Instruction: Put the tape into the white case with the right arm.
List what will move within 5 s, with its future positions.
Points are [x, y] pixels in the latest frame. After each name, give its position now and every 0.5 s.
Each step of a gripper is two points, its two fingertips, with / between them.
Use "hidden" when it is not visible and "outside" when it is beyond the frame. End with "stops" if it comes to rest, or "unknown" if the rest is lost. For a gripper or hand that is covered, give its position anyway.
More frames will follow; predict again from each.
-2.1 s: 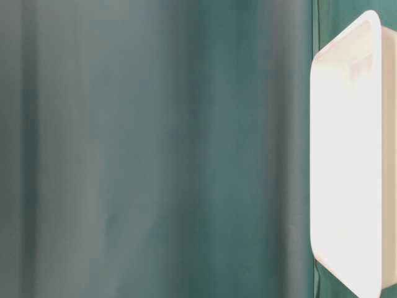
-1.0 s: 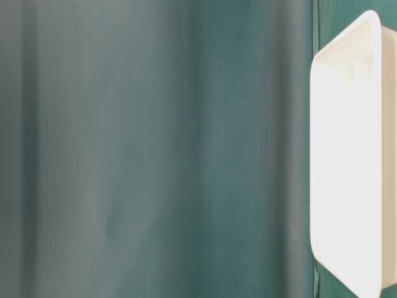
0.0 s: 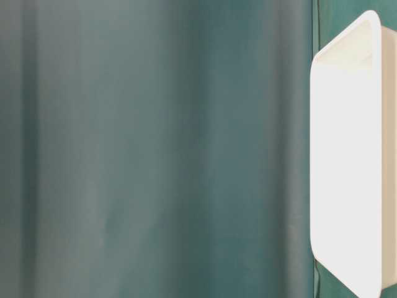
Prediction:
robot's right gripper: outside outside outside outside outside/[383, 35] outside outside outside outside outside outside

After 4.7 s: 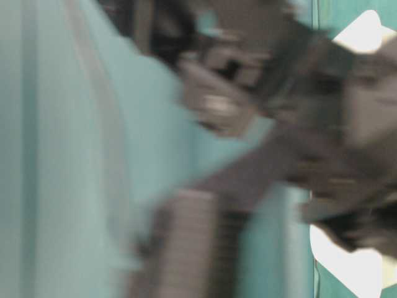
blue tape roll: hidden hidden [366, 228] [320, 201] [331, 165] [337, 158] [353, 159] [368, 160] [374, 160] stops
robot's right gripper: outside outside [342, 225]/[338, 222] [303, 200]/[301, 197] [314, 163]/[311, 161] [320, 157]/[317, 155] [328, 159]/[315, 151] [335, 128]/[320, 121] [326, 45]/[311, 46] outside outside

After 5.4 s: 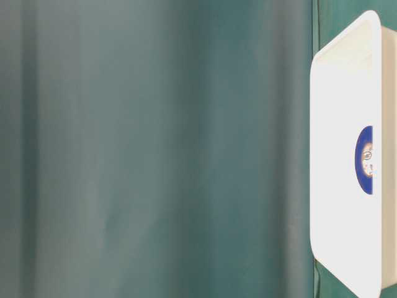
yellow tape roll: hidden hidden hidden hidden hidden hidden hidden hidden hidden [380, 297] [329, 272]
robot's right gripper: outside outside outside/[378, 62] outside outside outside outside outside outside outside [300, 264]/[298, 259]

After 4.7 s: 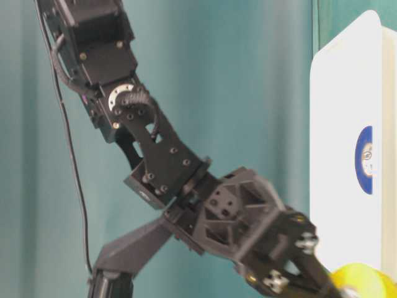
yellow tape roll: [360, 297] [304, 251] [315, 227] [314, 215] [346, 211] [357, 214] stops
robot's right gripper: outside/[325, 295] [289, 242]/[287, 238] [299, 220]/[296, 217] [299, 209]/[296, 206] [304, 212]/[295, 201] [312, 185]/[296, 168] [316, 78]/[299, 71] outside outside outside outside

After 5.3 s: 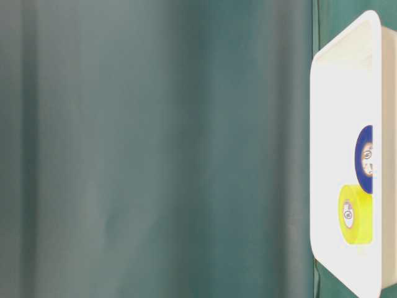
red tape roll: hidden hidden hidden hidden hidden [396, 57] [383, 59] [350, 71] [310, 88] [318, 86] [347, 98]
robot's right gripper: outside outside outside outside outside outside [392, 30]/[384, 35] [360, 53]/[355, 55] [315, 88]/[312, 87] [323, 89]/[319, 87] [327, 93]/[314, 84]

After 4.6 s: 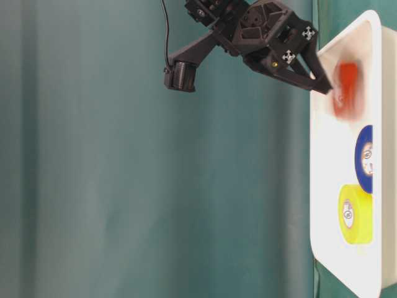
red tape roll: [348, 90] [347, 99] [350, 102] stops
robot's right gripper: [325, 91]/[316, 86] [330, 90]/[317, 82] [327, 6]/[314, 5] outside outside outside outside outside outside outside outside

